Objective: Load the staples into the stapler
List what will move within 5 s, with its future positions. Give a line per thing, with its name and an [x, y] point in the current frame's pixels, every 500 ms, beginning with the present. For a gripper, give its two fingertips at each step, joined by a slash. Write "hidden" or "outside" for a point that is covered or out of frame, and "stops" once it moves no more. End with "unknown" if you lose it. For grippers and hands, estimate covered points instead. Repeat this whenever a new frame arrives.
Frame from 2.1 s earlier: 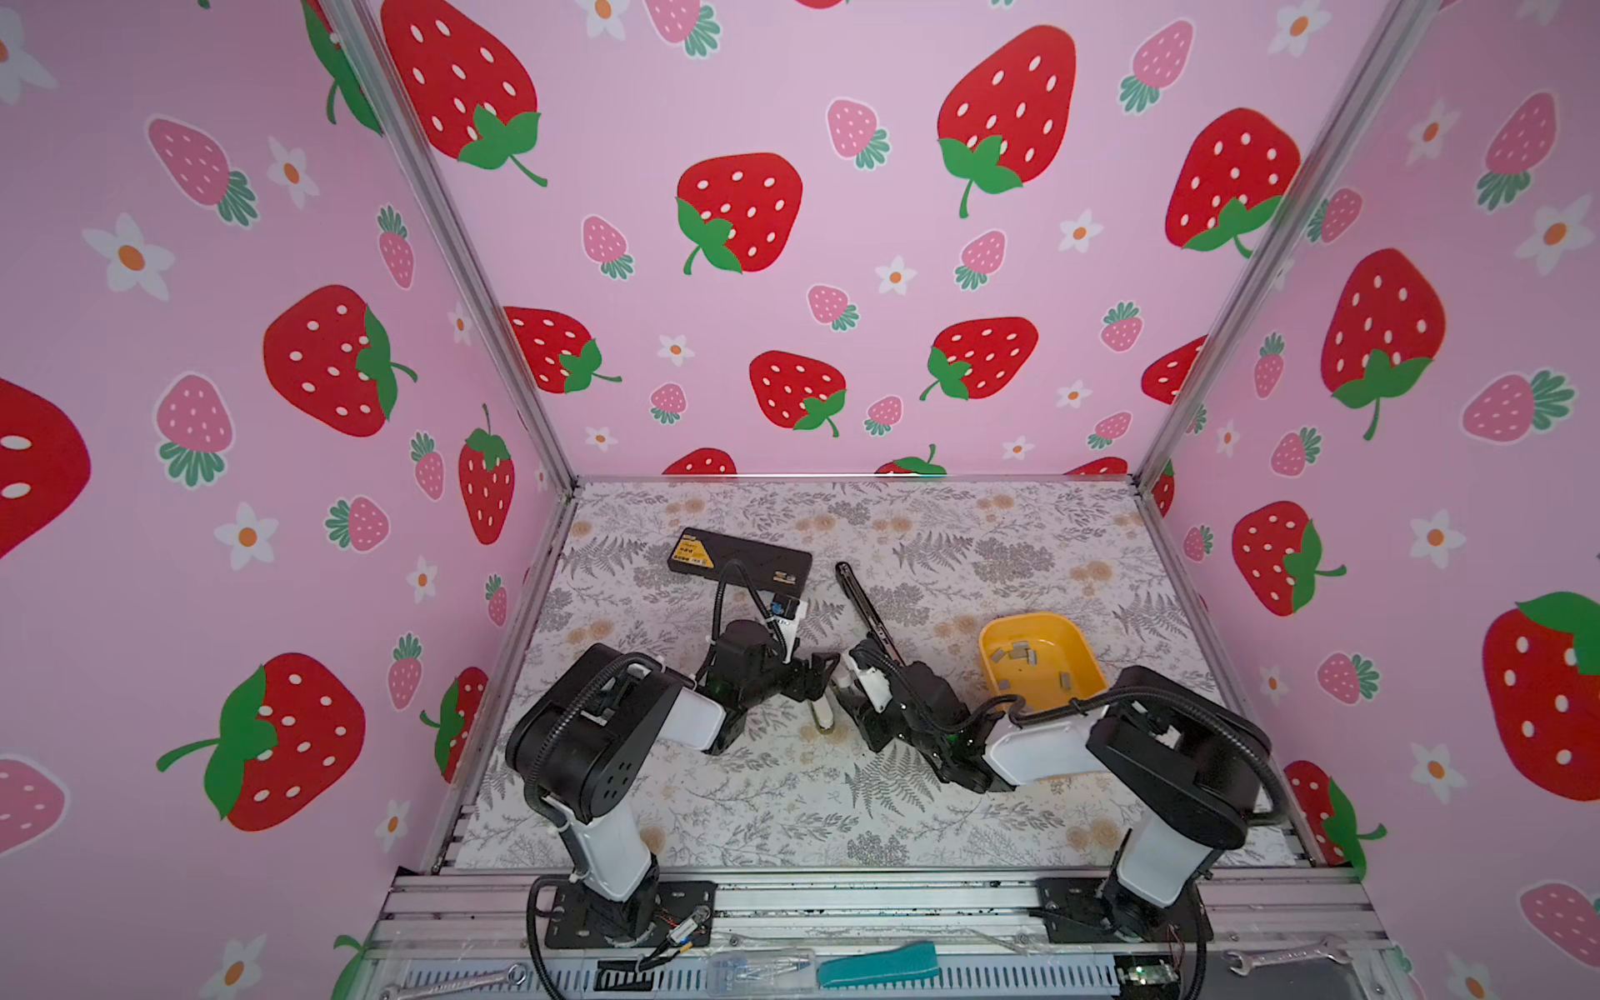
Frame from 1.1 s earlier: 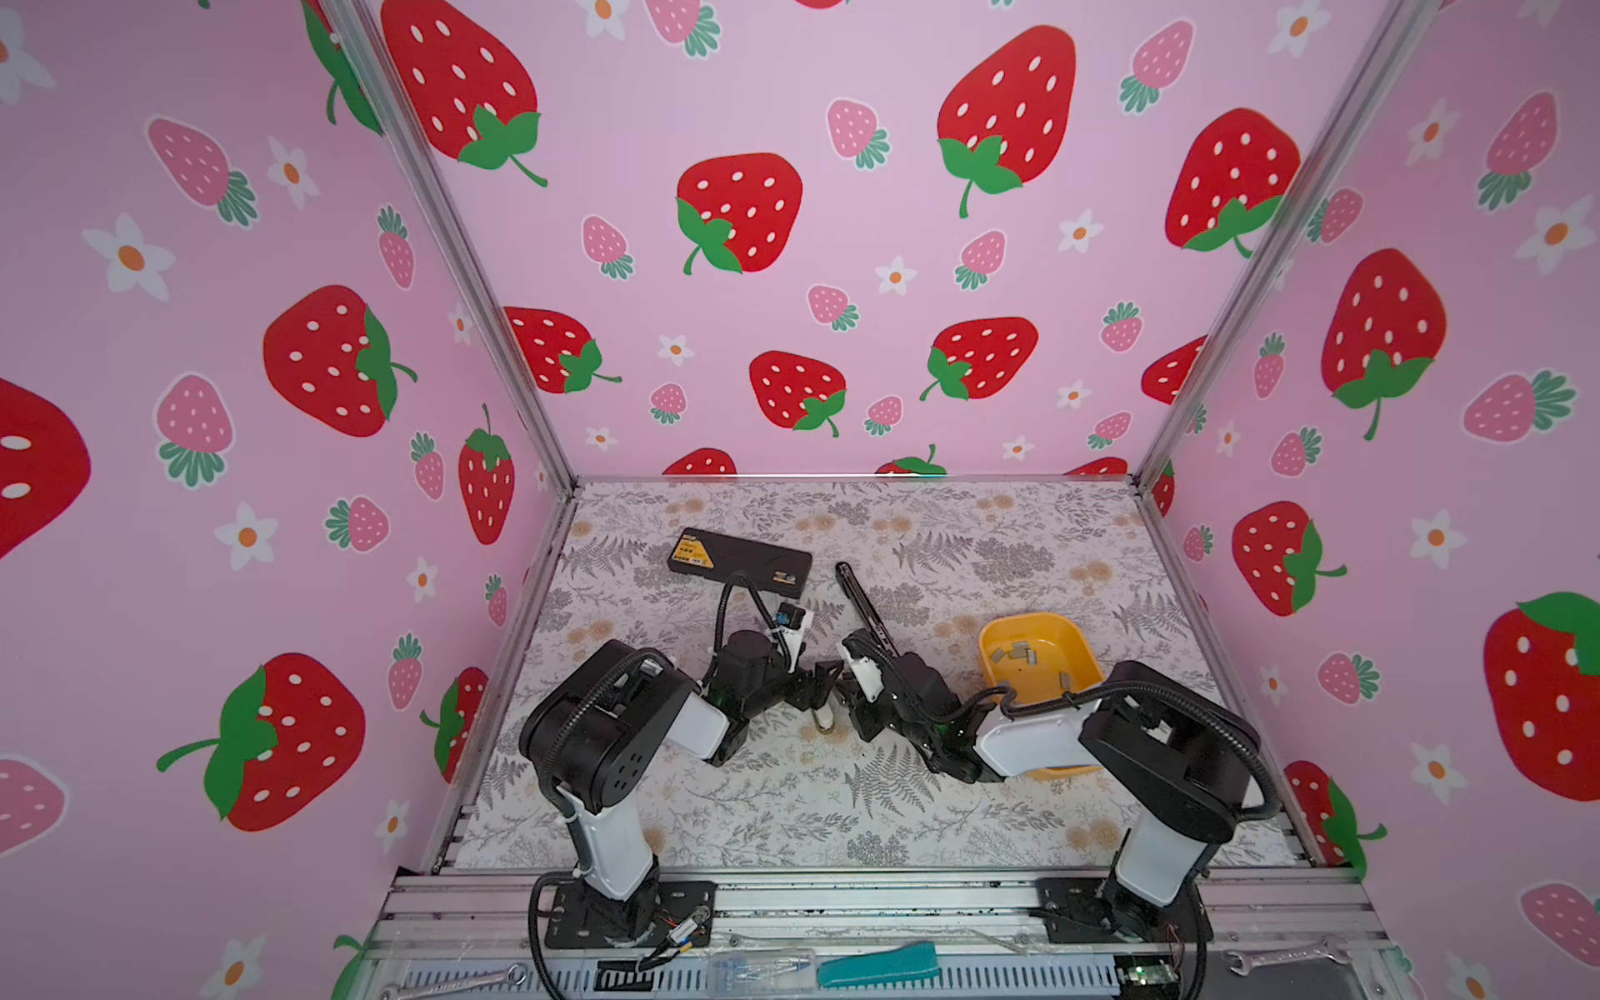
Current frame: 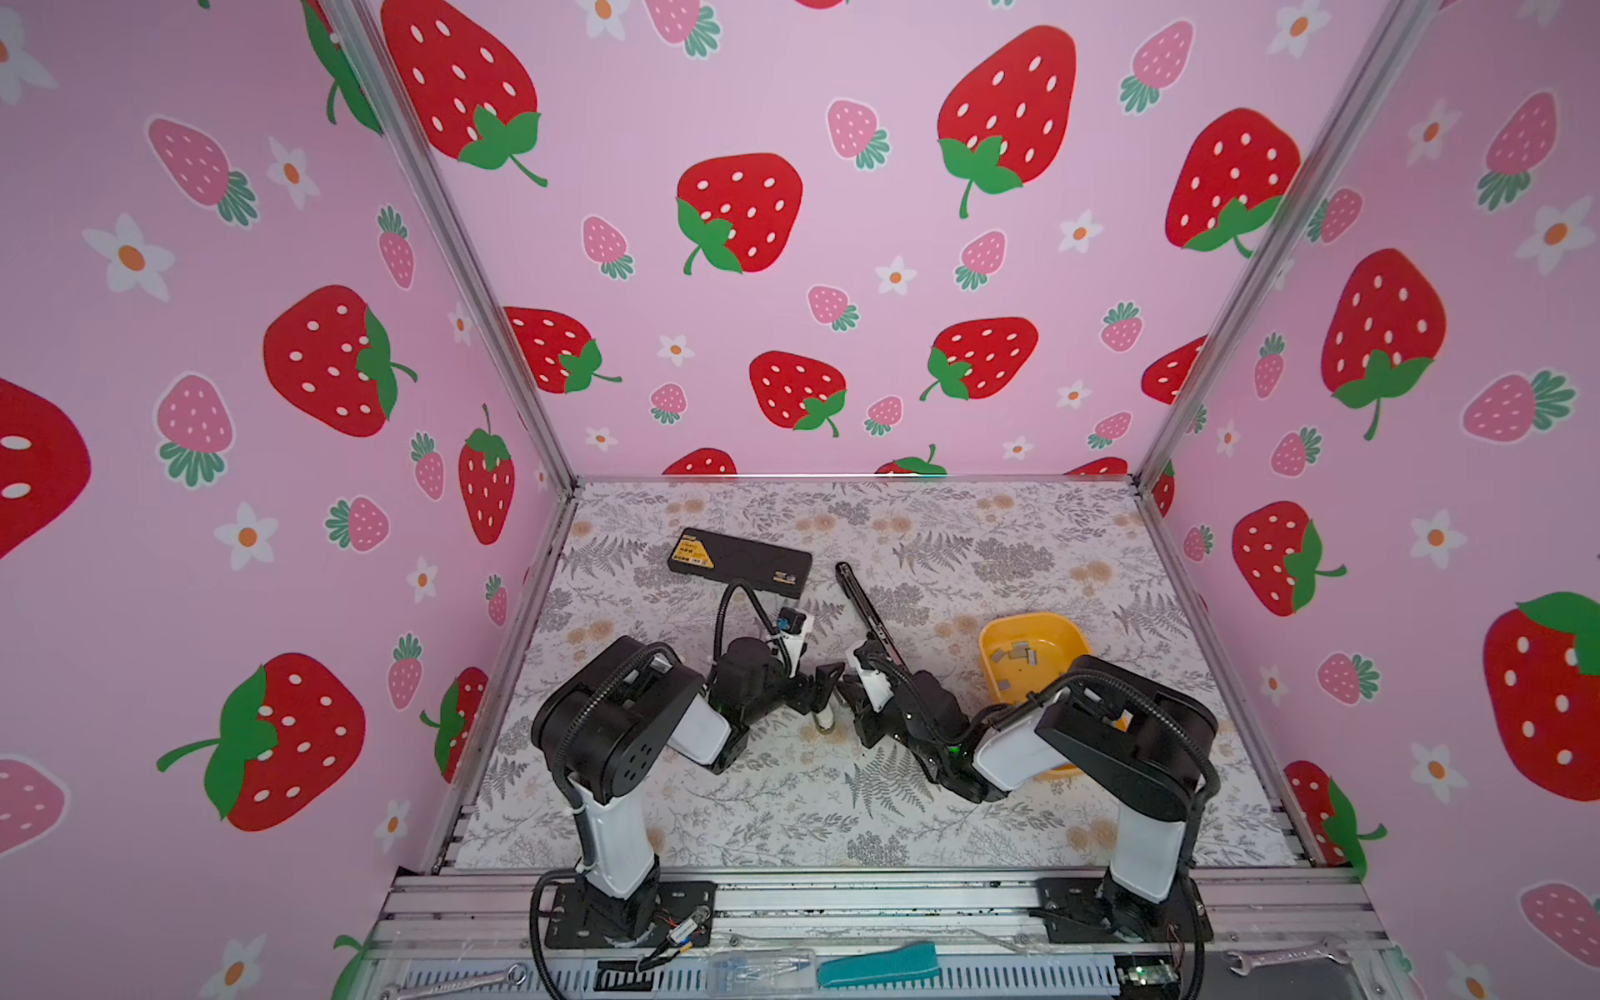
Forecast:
left gripper: [835, 665]/[843, 672] [829, 649]/[841, 653] [815, 614]/[827, 616] [795, 597]/[813, 601] [812, 591]/[828, 600] [841, 580]/[861, 595] [845, 560]/[866, 575] [847, 550]/[870, 564] [846, 556]/[872, 568] [845, 562]/[873, 576] [857, 584]/[880, 599]
right gripper: [835, 692]/[850, 682] [847, 679]/[862, 669] [890, 695]/[905, 685] [903, 699]/[918, 689] [900, 697]/[915, 687] [903, 695]/[918, 685] [906, 695]/[921, 685] [908, 696]/[923, 686] [906, 700]/[921, 690] [903, 707]/[917, 697] [905, 715]/[920, 705]

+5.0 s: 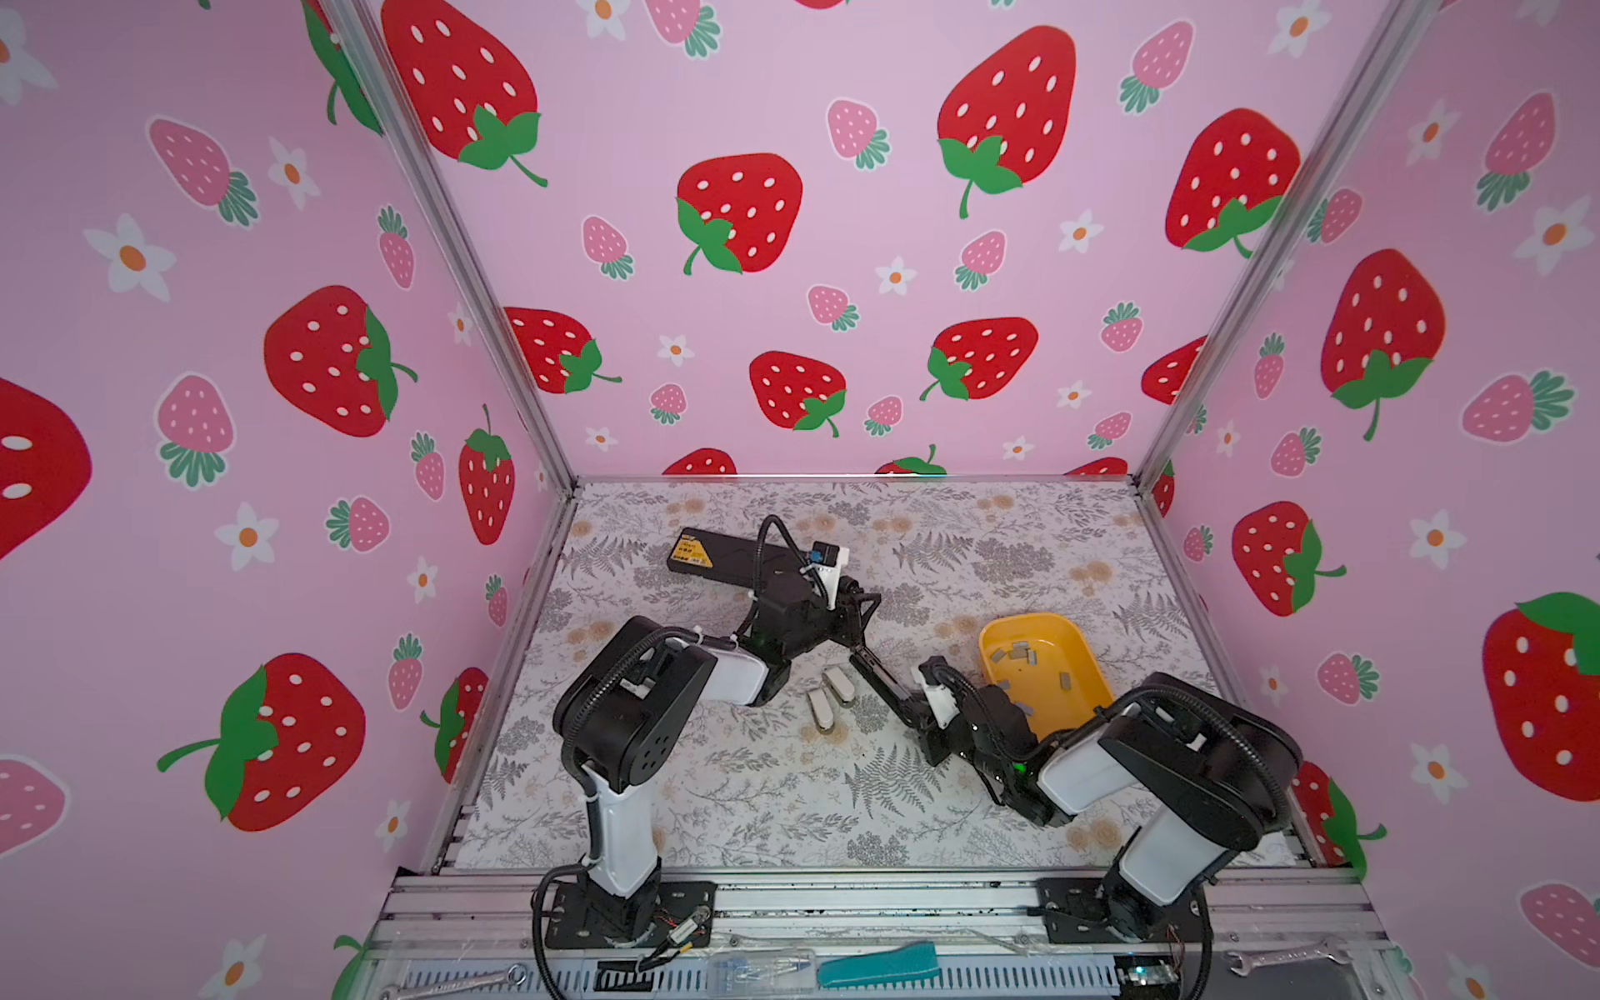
black stapler: [872, 660] [877, 670] [889, 688] [895, 701] [895, 704] [893, 698] [888, 690] [885, 690] stops
left gripper: [857, 585]/[880, 600] [877, 610]/[897, 623] [899, 649]/[915, 665] [905, 679]/[915, 699] [902, 686]/[911, 705] [888, 676]/[901, 693] [869, 659]/[886, 669] [875, 660]/[892, 665] [876, 660]/[894, 665] [859, 639]/[879, 642] [814, 587]/[837, 586]
right gripper: [905, 715]/[920, 705] [905, 715]/[920, 705] [905, 715]/[920, 705] [905, 715]/[920, 705] [906, 714]/[921, 702] [910, 708]/[927, 686] [903, 700]/[918, 683] [900, 702]/[915, 687] [902, 704]/[916, 689] [924, 676]/[941, 668] [976, 604]/[1001, 613]

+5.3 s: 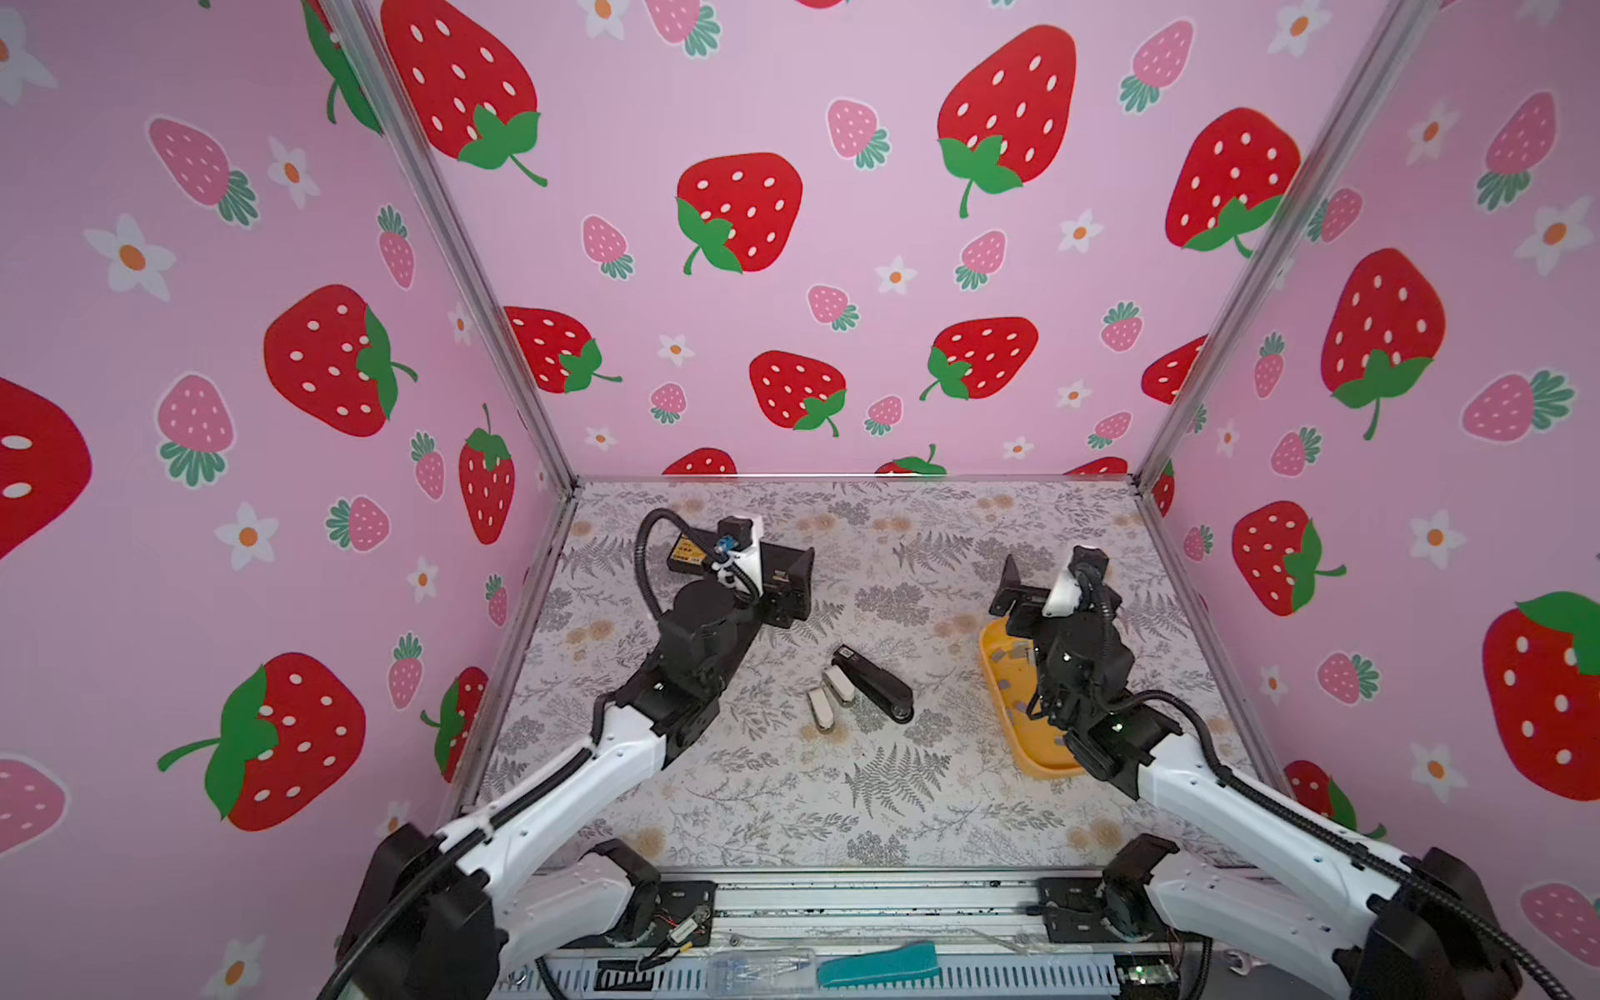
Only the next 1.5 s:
left gripper: [788, 555]/[812, 552] [662, 610]/[689, 607] [658, 619]/[684, 617] [668, 610]/[692, 607]
right gripper: [1008, 560]/[1037, 580] [1066, 595]/[1094, 604] [1056, 610]/[1084, 615] [1055, 607]/[1083, 612]

